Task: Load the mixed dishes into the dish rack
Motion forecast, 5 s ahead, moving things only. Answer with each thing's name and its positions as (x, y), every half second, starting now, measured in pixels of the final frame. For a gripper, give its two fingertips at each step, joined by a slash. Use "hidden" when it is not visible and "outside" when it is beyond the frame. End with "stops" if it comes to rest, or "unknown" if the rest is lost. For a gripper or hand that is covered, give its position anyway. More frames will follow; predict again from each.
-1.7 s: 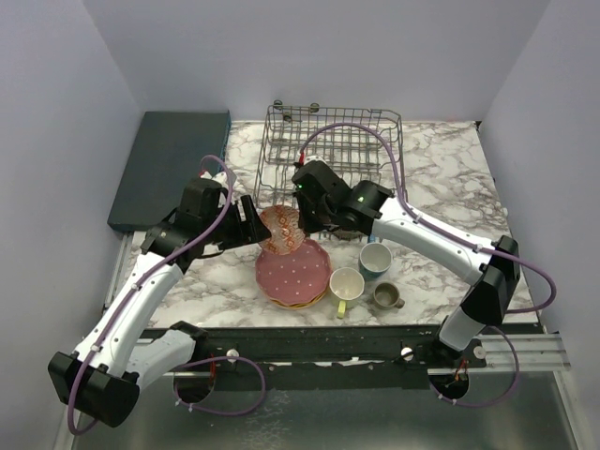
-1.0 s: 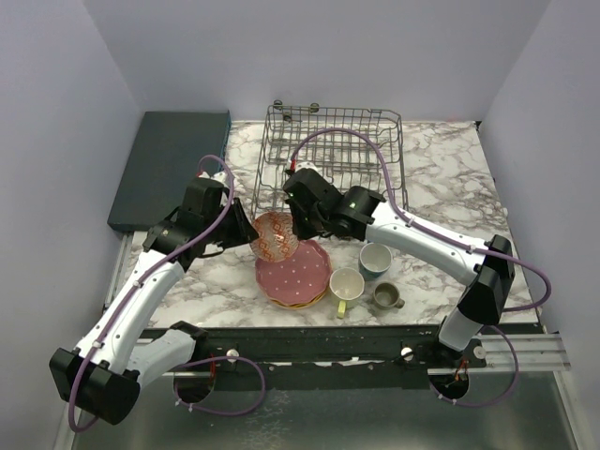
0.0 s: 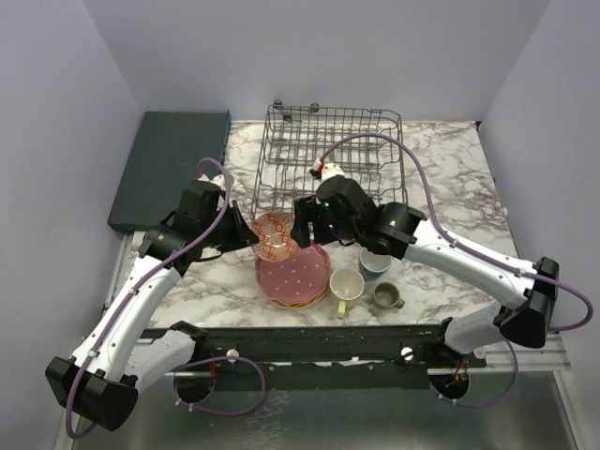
blue and orange patterned bowl: (276, 236) (281, 234) (287, 232) (290, 232) (291, 232) (291, 232) (292, 231) (292, 231) (292, 232) (297, 226) (301, 219)
robot's left gripper: (257, 239)/(257, 239) (269, 238)/(269, 238) (274, 235)/(274, 235) (274, 234)/(274, 234) (276, 235)/(276, 235) (277, 234)/(277, 234) (279, 233)/(279, 233) (279, 235)/(279, 235) (279, 235)/(279, 235) (278, 235)/(281, 234) (271, 237)/(283, 233)
robot's right gripper: (292, 234)/(316, 227) (297, 235)/(324, 227) (297, 241)/(321, 238) (295, 240)/(314, 241) (299, 234)/(313, 237) (300, 231)/(311, 235) (303, 230)/(312, 234) (305, 231)/(312, 235) (306, 230)/(312, 234) (309, 227)/(316, 231) (312, 218)/(323, 222)

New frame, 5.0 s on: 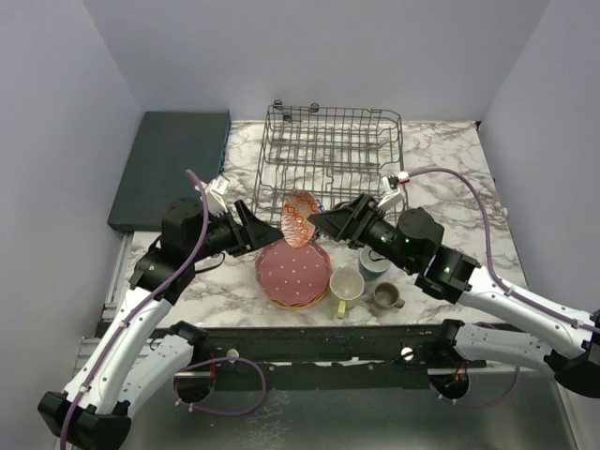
blue and orange patterned bowl: (302, 218) (302, 205) (303, 194) (305, 190) (307, 192) (311, 202) (310, 206) (307, 206) (306, 206) (304, 207) (300, 209)
robot's left gripper: (269, 237)/(282, 233) (257, 241)/(273, 237) (250, 246)/(267, 243) (248, 249)/(266, 249) stops
robot's right gripper: (311, 216)/(323, 220) (297, 198)/(317, 200) (291, 190)/(315, 188) (292, 182)/(316, 179) (293, 186)/(315, 182) (297, 200)/(319, 193) (294, 203)/(315, 197) (292, 202)/(312, 196) (291, 202)/(312, 196) (287, 204)/(312, 198) (282, 205)/(308, 198)

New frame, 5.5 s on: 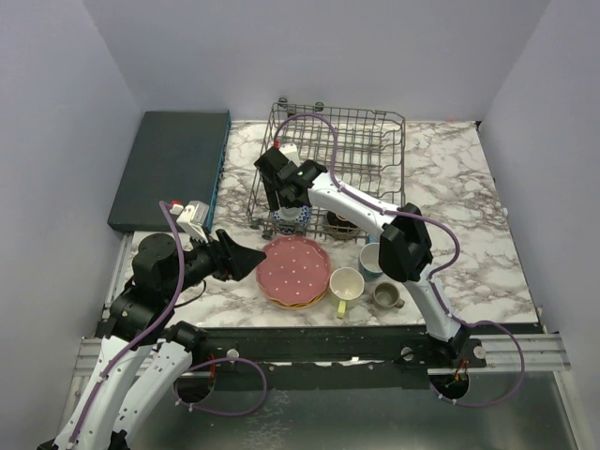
robot's left gripper: (249, 249)/(265, 253) (249, 249)/(265, 253) (249, 249)/(267, 252) (249, 244)/(269, 242) (242, 205)/(267, 201) (238, 181)/(263, 176) (244, 172)/(268, 169) (249, 167)/(272, 166) (257, 173)/(263, 172) (258, 177)/(258, 177) (258, 181)/(258, 181)
robot's right gripper: (279, 205)/(306, 199) (281, 208)/(308, 202) (292, 202)/(321, 197) (316, 206)/(347, 202) (342, 219)/(373, 215) (370, 225)/(396, 225) (385, 235)/(408, 241) (387, 223)/(407, 234) (389, 225)/(399, 230) (390, 223)/(395, 226) (391, 221)/(399, 225)

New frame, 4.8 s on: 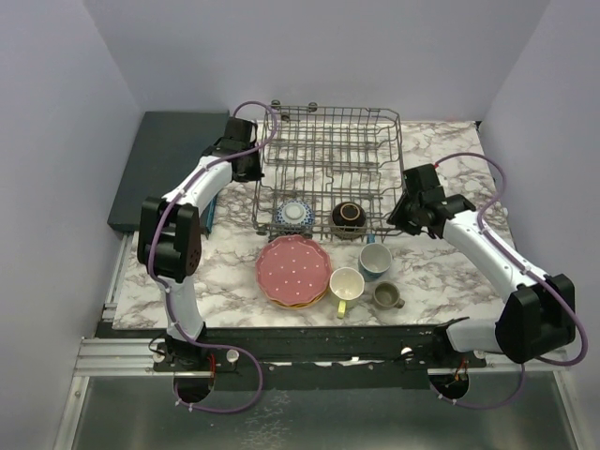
blue and orange patterned bowl: (294, 217) (296, 222) (298, 229) (298, 235) (298, 236) (303, 236) (322, 233) (339, 231) (349, 227) (359, 223) (363, 217)
wire dish rack: (330, 172) (326, 174) (317, 177) (308, 181) (307, 182) (308, 181) (316, 179) (321, 177) (319, 176) stops
dark brown bowl: (348, 219) (350, 219) (349, 218) (347, 218) (347, 218) (351, 216) (365, 208) (375, 199) (374, 190) (374, 181) (371, 175)
pink polka-dot plate: (292, 269) (297, 278) (301, 291) (303, 300) stops
yellow plate: (294, 276) (299, 284) (303, 296) (305, 306) stops
pale yellow mug: (346, 288) (353, 290) (360, 294) stops
blue flower mug: (374, 260) (374, 260) (374, 260) (374, 260) (374, 260) (374, 260) (374, 260) (379, 260) (400, 263) (420, 266) (428, 266)
robot's left gripper: (258, 178)/(259, 178) (257, 188)/(257, 188) (254, 201)/(254, 201) (250, 213)/(250, 213) (251, 213)/(251, 213) (253, 213)/(253, 213) (271, 214)/(271, 214) (293, 222)/(293, 222) (305, 228)/(306, 228) (330, 250)/(330, 250) (335, 245)/(335, 245)
robot's right gripper: (390, 221)/(398, 225) (381, 225)/(389, 227) (362, 239)/(368, 239) (357, 231)/(367, 233) (357, 224)/(370, 228) (365, 221)/(369, 222) (384, 207)/(384, 207) (399, 202)/(399, 202) (406, 194)/(406, 194) (400, 174)/(400, 174) (394, 165)/(394, 165)

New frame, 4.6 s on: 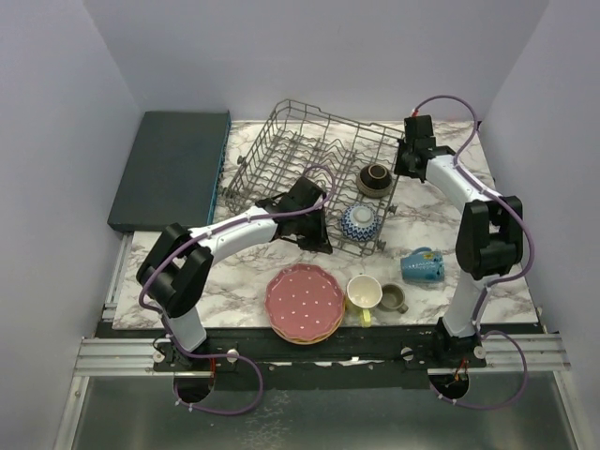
blue and orange patterned bowl: (360, 222) (363, 217) (365, 212) stops
dark brown bowl: (374, 180) (370, 174) (366, 169) (362, 166) stops
robot's left gripper: (330, 250)/(330, 250) (336, 243)/(336, 243) (326, 238)/(334, 238) (305, 235)/(317, 235) (291, 240)/(307, 239) (285, 239)/(303, 239) (279, 246)/(302, 247) (275, 255)/(303, 258) (277, 262)/(305, 265) stops
robot's right gripper: (399, 171)/(399, 171) (394, 164)/(394, 164) (389, 153)/(389, 153) (384, 151)/(384, 151) (370, 140)/(382, 139) (386, 128)/(404, 128) (404, 165)/(428, 168) (425, 216)/(451, 226) (440, 234)/(468, 253) (429, 241)/(455, 261) (417, 244)/(440, 264)

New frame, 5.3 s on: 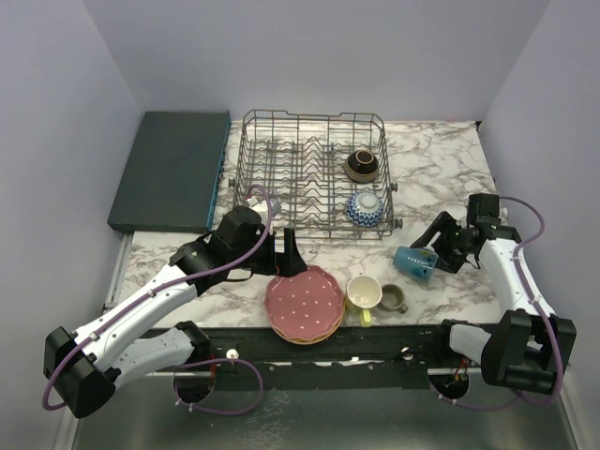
blue flower mug: (415, 262) (404, 255) (409, 254) (419, 242) (413, 219) (396, 193) (369, 179) (340, 175) (331, 170) (315, 156) (302, 138)
robot's left gripper: (278, 263)/(306, 267) (278, 264)/(306, 268) (278, 264)/(306, 268) (278, 265)/(306, 269) (282, 253)/(310, 256) (289, 229)/(315, 230) (285, 210)/(302, 202) (294, 198)/(304, 186) (295, 183)/(302, 171) (294, 168)/(300, 156) (287, 149)/(293, 135)
robot's right gripper: (413, 246)/(430, 263) (413, 248)/(417, 253) (413, 244)/(413, 244) (422, 230)/(422, 230) (420, 211)/(420, 211) (405, 188)/(405, 188) (380, 178)/(380, 178) (352, 176)/(352, 176) (349, 171)/(349, 171) (329, 160)/(329, 160) (312, 147)/(312, 147)

